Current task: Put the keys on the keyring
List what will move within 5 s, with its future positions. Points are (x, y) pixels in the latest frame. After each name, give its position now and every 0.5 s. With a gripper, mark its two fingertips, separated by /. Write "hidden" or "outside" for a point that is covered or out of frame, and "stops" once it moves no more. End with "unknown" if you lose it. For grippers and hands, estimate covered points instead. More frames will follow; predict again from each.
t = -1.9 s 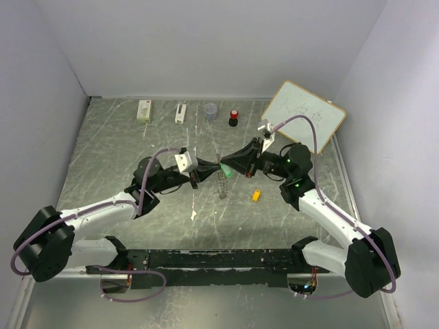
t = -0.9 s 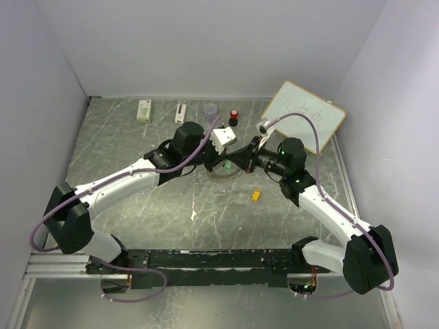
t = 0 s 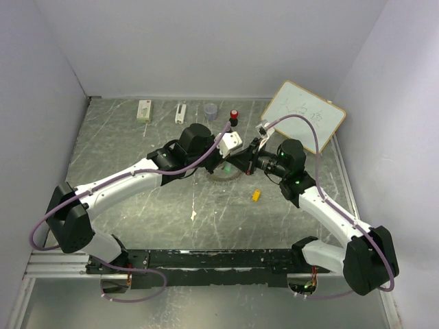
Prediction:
metal disc with keyrings: (225, 169) (224, 167) (230, 168) (233, 171) (231, 173) (229, 174) (232, 174) (231, 180) stops
key with green tag: (227, 167) (228, 168) (237, 167) (240, 164) (239, 162) (238, 163) (240, 165) (237, 168) stops
robot's left gripper: (228, 159)/(228, 159) (228, 158)/(228, 158) (228, 155)/(230, 159) (209, 143)/(219, 153) (209, 156)/(217, 165) (210, 159)/(218, 169) (218, 163)/(224, 173) (224, 163)/(229, 173) (228, 163)/(232, 172) (230, 163)/(233, 171) (232, 167)/(233, 169)
robot's right gripper: (226, 158)/(227, 158) (228, 157)/(228, 157) (231, 157)/(232, 156) (239, 153)/(240, 153) (236, 153)/(236, 152) (234, 154)/(234, 153) (234, 155)/(234, 155) (234, 159)/(234, 158) (234, 162)/(234, 161) stops

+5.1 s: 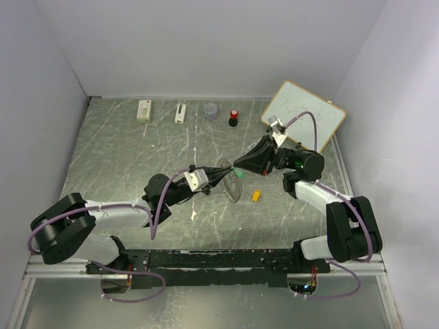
metal disc with keyrings: (230, 180) (233, 178) (236, 171) (236, 169) (234, 168) (240, 180) (246, 193) stops
key with green tag: (239, 172) (237, 172) (243, 165) (242, 163) (242, 161) (247, 178) (253, 195) (253, 195) (253, 195) hidden hidden
robot's left gripper: (232, 168)/(232, 168) (233, 166)/(233, 166) (236, 157)/(236, 157) (239, 156)/(239, 156) (239, 156)/(239, 156) (232, 144)/(243, 160) (214, 134)/(229, 150) (204, 146)/(221, 160) (205, 155)/(221, 168) (204, 157)/(221, 170) (203, 159)/(219, 171)
robot's right gripper: (234, 163)/(234, 162) (234, 162)/(234, 162) (235, 157)/(235, 156) (237, 152)/(238, 152) (237, 152)/(237, 152) (236, 153)/(236, 152) (234, 153)/(235, 153) (245, 156)/(256, 155) (244, 188)/(255, 186) (245, 190)/(259, 185) (249, 200)/(264, 192)

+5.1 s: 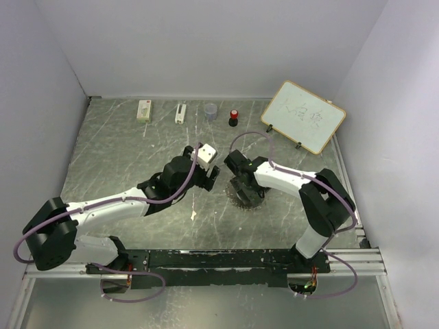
metal disc with keyrings: (246, 193) (246, 193) (248, 193) (248, 192) (248, 192) (248, 191) (249, 189) (233, 180) (223, 176) (223, 171) (222, 166)
key with green tag: hidden (257, 193) (257, 191) (257, 188) (258, 189) (260, 189) (260, 188) hidden (237, 158) (231, 148) (226, 139)
key with yellow tag: hidden (256, 195) (256, 195) (257, 194) (257, 194) (257, 193) (257, 192) (252, 187) stops
robot's left gripper: (202, 158)/(218, 171) (198, 158)/(214, 171) (195, 157)/(212, 169) (194, 157)/(211, 169) (194, 157)/(211, 169) (193, 157)/(210, 169) (193, 157)/(210, 169) (193, 157)/(210, 169) (190, 156)/(207, 168) (187, 152)/(205, 165) (184, 146)/(203, 161)
robot's right gripper: (250, 200)/(265, 191) (249, 193)/(260, 185) (250, 189)/(255, 185) (249, 183)/(260, 177) (252, 189)/(263, 183) (255, 187)/(262, 183) (259, 183)/(262, 181) (253, 168)/(254, 167) (240, 160)/(241, 160) (226, 147)/(227, 146) (225, 137)/(225, 136)

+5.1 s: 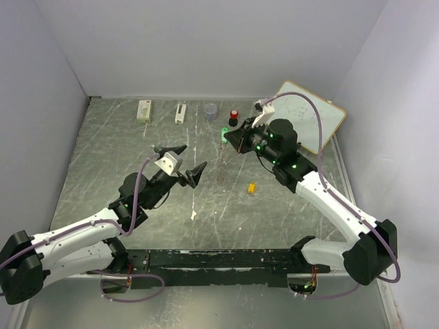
metal disc with keyrings: (222, 164) (224, 164) (223, 166) (222, 170) (224, 163) (225, 156) (227, 154) (226, 154) (225, 155) (225, 157) (227, 160)
key with green tag: (224, 136) (223, 138) (222, 141) (223, 145) (226, 139) (229, 131) stops
robot's left gripper: (187, 145)/(206, 160) (201, 144)/(217, 161) (210, 139)/(225, 158) (216, 142)/(229, 163) (195, 142)/(211, 159) (199, 149)/(211, 163) (214, 153)/(221, 166) (218, 151)/(226, 165) (214, 145)/(223, 159) (202, 136)/(216, 154) (210, 131)/(219, 151)
robot's right gripper: (225, 134)/(226, 134) (225, 132)/(226, 131) (222, 139)/(223, 139) (222, 144)/(223, 143) (227, 141)/(228, 140) (230, 128)/(231, 128) (231, 127)/(232, 127) (231, 128)/(232, 128) (231, 127)/(232, 127) (229, 129)/(230, 128) (228, 130)/(229, 130)

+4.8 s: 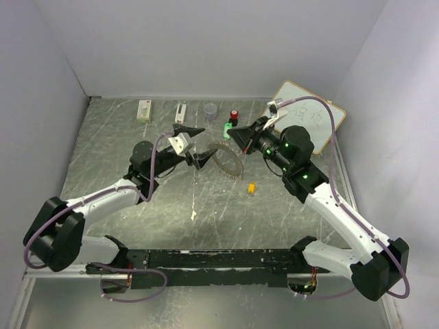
key with green tag: (228, 131) (228, 132) (229, 131) (229, 131) (229, 132) (228, 132) (228, 132) (226, 133) (224, 135) (222, 138) (222, 139)
robot's left gripper: (205, 130)/(217, 149) (218, 141)/(222, 161) (211, 150)/(215, 171) (207, 148)/(212, 168) (207, 147)/(212, 163) (210, 149)/(214, 164) (209, 149)/(213, 165) (207, 144)/(213, 160) (205, 142)/(213, 158) (217, 139)/(222, 155) (221, 154)/(221, 154)
robot's right gripper: (228, 130)/(229, 129) (229, 130)/(229, 130) (230, 130)/(231, 130) (230, 130)/(231, 130) (229, 131)/(230, 131) (229, 131)/(230, 131) (229, 131)/(230, 131) (227, 132)/(228, 131) (225, 134)/(226, 133) (222, 138)/(223, 137) (223, 138)/(223, 137)

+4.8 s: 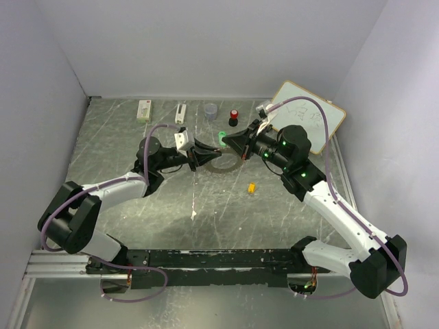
metal disc with keyrings: (222, 160) (220, 156) (216, 156) (215, 158) (215, 159) (216, 160) (219, 155) (213, 160) (214, 169) (216, 174) (215, 174)
key with green tag: (222, 139) (222, 138) (228, 136) (230, 136) (230, 136) (225, 134) (222, 132) (219, 135) (217, 144) (216, 150) (215, 151)
robot's left gripper: (221, 153)/(221, 153) (216, 146)/(216, 146) (211, 143)/(211, 143) (210, 146)/(210, 146) (210, 148)/(210, 148) (210, 150)/(210, 150) (205, 146)/(212, 154) (197, 141)/(206, 151) (206, 144)/(212, 156) (214, 152)/(217, 162) (218, 161)/(219, 165)
robot's right gripper: (223, 138)/(223, 137) (223, 138)/(224, 137) (231, 135)/(232, 134) (232, 135)/(233, 135) (232, 136)/(233, 135) (227, 133)/(228, 132) (223, 131)/(223, 131) (220, 134)/(221, 134) (217, 143)/(218, 142) (216, 150)/(216, 149) (216, 151)/(216, 150)

